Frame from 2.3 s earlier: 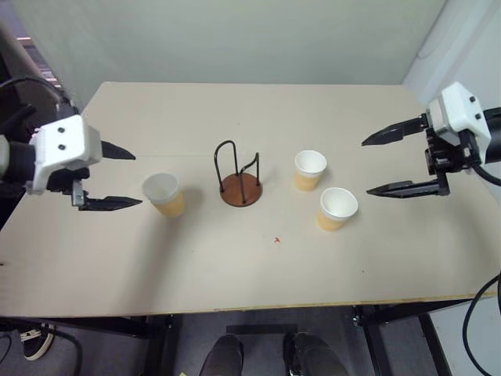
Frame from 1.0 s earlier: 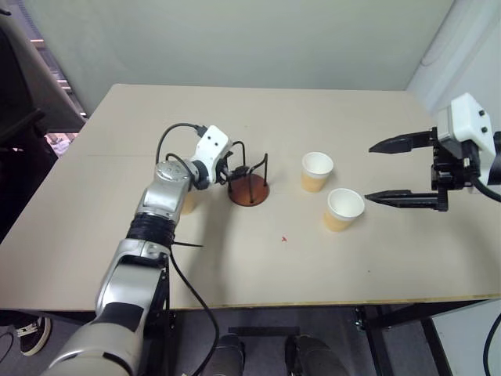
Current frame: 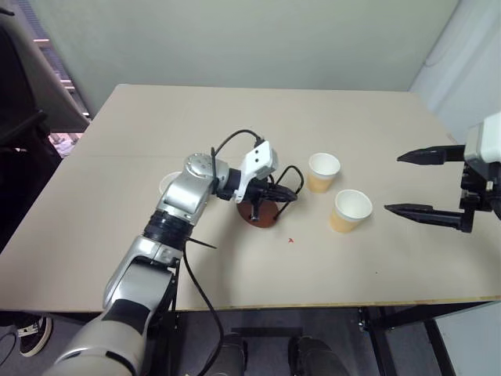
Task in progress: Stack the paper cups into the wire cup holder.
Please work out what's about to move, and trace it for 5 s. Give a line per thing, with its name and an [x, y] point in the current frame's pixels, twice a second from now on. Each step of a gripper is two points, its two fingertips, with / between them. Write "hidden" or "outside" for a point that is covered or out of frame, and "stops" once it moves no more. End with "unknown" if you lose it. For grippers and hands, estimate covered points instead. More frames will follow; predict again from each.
wire cup holder with wooden base: [266, 200] [262, 208] [260, 214] [258, 214] [253, 215] [269, 225] [272, 232] [267, 232] [280, 235] [293, 235] [292, 230]
left gripper: [296, 195]/[297, 198] [280, 202]/[280, 205] [258, 201]/[260, 213] [253, 196]/[257, 209] [258, 199]/[258, 203] [280, 210]/[280, 213] [271, 213]/[274, 225] [255, 208]/[260, 225] [273, 209]/[275, 218] [294, 210]/[293, 214] [296, 205]/[295, 218]
right gripper: [397, 159]/[384, 207] [399, 157]/[385, 204] [395, 154]/[383, 200] [392, 151]/[380, 197] [392, 151]/[380, 197] [395, 154]/[382, 199] [394, 153]/[381, 198] [391, 148]/[378, 193] [388, 149]/[376, 194] [388, 154]/[376, 199] [385, 162]/[374, 206]

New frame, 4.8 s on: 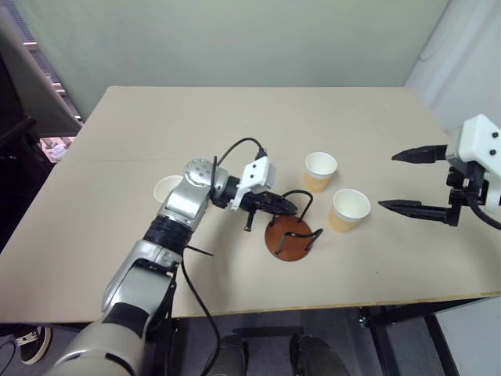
wire cup holder with wooden base: [291, 230] [294, 230] [292, 230] [287, 228] [287, 228] [286, 228] [284, 227] [280, 226] stops
orange and white paper cup: [348, 210] [348, 210] [345, 209] [339, 208] [324, 195] [304, 190] [285, 222] stops
orange and white paper cup: [319, 172] [319, 172] [315, 171] [309, 170] [309, 170] [309, 170] [306, 169] [302, 168] [302, 169] [304, 169] [312, 167]
orange and white paper cup: [175, 197] [175, 197] [169, 197] [164, 200] [163, 200] [162, 200] [160, 200] [155, 201] stops
left gripper: [297, 208]/[297, 212] [293, 201]/[293, 226] [231, 199]/[234, 226] [240, 201]/[244, 228] [234, 197]/[240, 225] [231, 196]/[236, 223] [226, 198]/[232, 225] [223, 195]/[231, 222] [224, 202]/[232, 229] [224, 202]/[232, 230] [220, 200]/[227, 227]
right gripper: [391, 158]/[377, 202] [377, 168]/[369, 213] [343, 192]/[338, 230] [334, 206]/[333, 222] [327, 197]/[322, 207] [316, 188]/[310, 202] [302, 185]/[304, 212] [305, 143]/[302, 176] [297, 168]/[297, 192] [301, 171]/[298, 178] [315, 169]/[309, 180]

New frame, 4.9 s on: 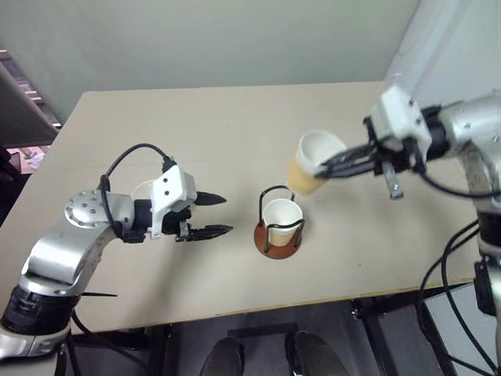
orange and white paper cup: [315, 163] [300, 181] [289, 197] [284, 216] [280, 216] [282, 216] [286, 217] [292, 217] stops
orange and white paper cup: [153, 202] [156, 202] [158, 201] [159, 201] [154, 201] [179, 189] [272, 165] [289, 177] [293, 204] [290, 212] [292, 211]
left gripper: [227, 201]/[234, 227] [193, 196]/[199, 226] [165, 190]/[171, 221] [146, 180]/[156, 208] [158, 190]/[163, 212] [179, 194]/[186, 203] [259, 168]/[268, 186] [277, 180]/[282, 197] [286, 182]/[267, 213] [241, 179]/[229, 220] [186, 208]/[186, 240]
right gripper: [319, 165]/[312, 176] [301, 185]/[297, 195] [293, 191]/[291, 206] [314, 156]/[320, 204] [339, 155]/[342, 205] [343, 156]/[342, 207] [361, 155]/[355, 210] [369, 159]/[359, 214] [367, 162]/[357, 217] [374, 170]/[367, 218] [391, 179]/[384, 216]

